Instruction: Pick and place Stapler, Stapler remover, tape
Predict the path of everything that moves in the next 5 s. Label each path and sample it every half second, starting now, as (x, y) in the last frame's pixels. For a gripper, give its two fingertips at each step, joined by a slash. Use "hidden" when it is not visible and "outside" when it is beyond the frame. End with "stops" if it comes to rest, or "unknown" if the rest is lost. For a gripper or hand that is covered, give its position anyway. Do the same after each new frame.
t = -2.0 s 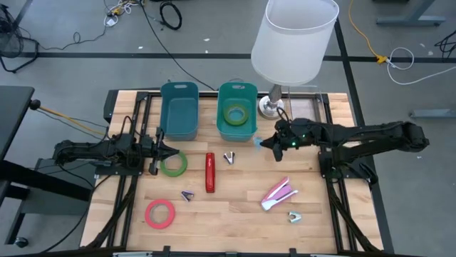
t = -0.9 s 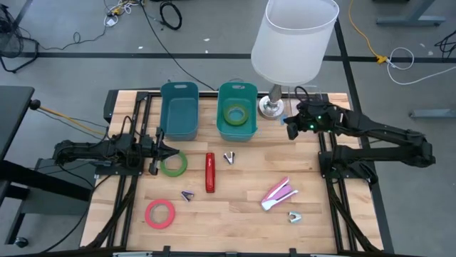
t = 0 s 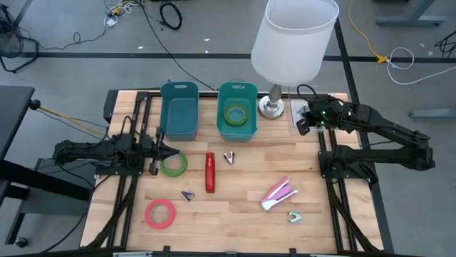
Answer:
robot's right gripper: (302, 114)/(302, 114) (308, 108)/(308, 108) (310, 109)/(310, 109) (316, 107)/(316, 107) (316, 118)/(316, 118) (313, 121)/(313, 121) (308, 115)/(308, 115) (310, 113)/(310, 112) (307, 113)/(312, 112) (305, 111)/(312, 109) (303, 111)/(309, 109)

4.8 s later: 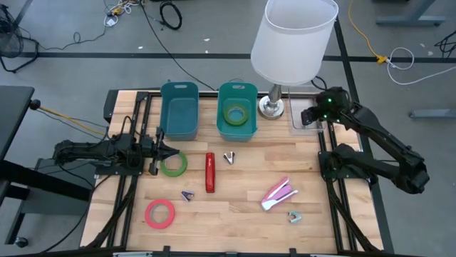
robot's right gripper: (303, 111)/(309, 109) (296, 115)/(301, 112) (289, 122)/(292, 117) (285, 139)/(286, 133) (286, 162)/(285, 155) (283, 180)/(281, 173) (280, 196)/(277, 188) (282, 201)/(276, 190) (282, 202)/(273, 186) stops

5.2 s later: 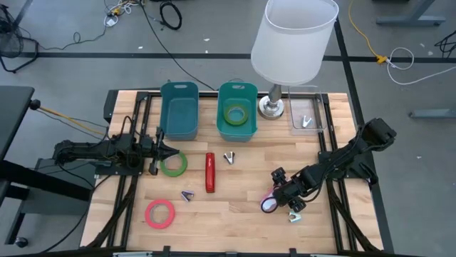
pink and white stapler: (277, 194) (270, 193) (263, 193) (253, 186) (240, 171) (229, 158) (229, 156) (228, 151) (226, 147) (224, 143) (222, 134)
robot's left gripper: (179, 152)/(179, 152) (179, 152)/(179, 152) (179, 152)/(179, 152) (179, 152)/(179, 152) (179, 152)/(179, 152) (179, 152)/(179, 152) (171, 144)/(171, 144) (167, 136)/(167, 136) (176, 121)/(175, 124) (191, 113)/(188, 131) (208, 116)/(206, 135)
robot's right gripper: (284, 201)/(275, 186) (283, 200)/(275, 187) (272, 202)/(265, 187) (256, 193)/(252, 177) (239, 177)/(238, 160) (232, 170)/(235, 153) (231, 168)/(234, 152) (230, 161)/(234, 145) (227, 158)/(231, 142) (225, 154)/(229, 138) (221, 141)/(226, 125)

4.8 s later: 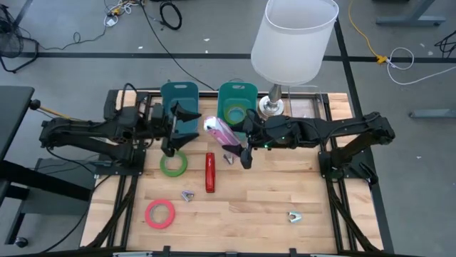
pink and white stapler: (222, 135) (222, 132) (222, 131) (222, 131) (223, 133) (223, 131) (222, 128) (220, 115) (209, 99) (197, 89) (187, 87)
robot's left gripper: (202, 115)/(199, 134) (215, 115)/(214, 135) (221, 115)/(220, 134) (222, 118)/(221, 133) (222, 119)/(221, 134) (222, 118)/(221, 133) (221, 115)/(221, 130) (219, 102)/(223, 114) (205, 86)/(213, 94) (192, 78)/(202, 84) (182, 77)/(192, 82)
robot's right gripper: (222, 146)/(227, 129) (221, 140)/(226, 124) (222, 141)/(226, 125) (222, 142)/(226, 125) (222, 147)/(225, 128) (222, 147)/(225, 127) (242, 120)/(249, 101) (251, 120)/(257, 101) (252, 125)/(258, 106) (252, 127)/(258, 106) (252, 115)/(259, 96)

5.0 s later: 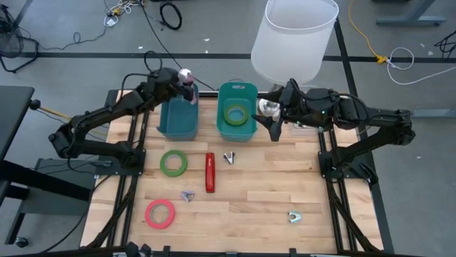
pink and white stapler: (187, 87) (182, 100) (182, 107) (185, 110) (188, 113) (185, 116) (181, 118) hidden (181, 118) stops
robot's left gripper: (182, 77)/(192, 82) (174, 94)/(185, 96) (178, 104)/(189, 105) (185, 107)/(195, 108) (186, 105)/(196, 107) (185, 105)/(197, 107) (189, 103)/(200, 107) (205, 115)/(210, 127) (210, 132)/(209, 150) stops
robot's right gripper: (252, 115)/(259, 96) (251, 110)/(260, 93) (251, 110)/(260, 93) (252, 110)/(260, 93) (252, 110)/(261, 93) (252, 111)/(261, 94) (253, 113)/(262, 96) (253, 113)/(262, 96) (253, 113)/(262, 96) (264, 143)/(267, 124) (283, 171)/(282, 151)

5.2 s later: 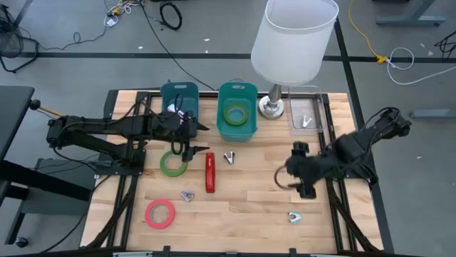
robot's right gripper: (288, 185)/(286, 165) (298, 214)/(293, 194) (296, 222)/(291, 203) (293, 226)/(288, 208) (297, 228)/(292, 210) (296, 225)/(293, 212) (294, 223)/(293, 215) (290, 217)/(290, 212) (291, 184)/(292, 180) (295, 160)/(297, 156) (296, 141)/(298, 137)

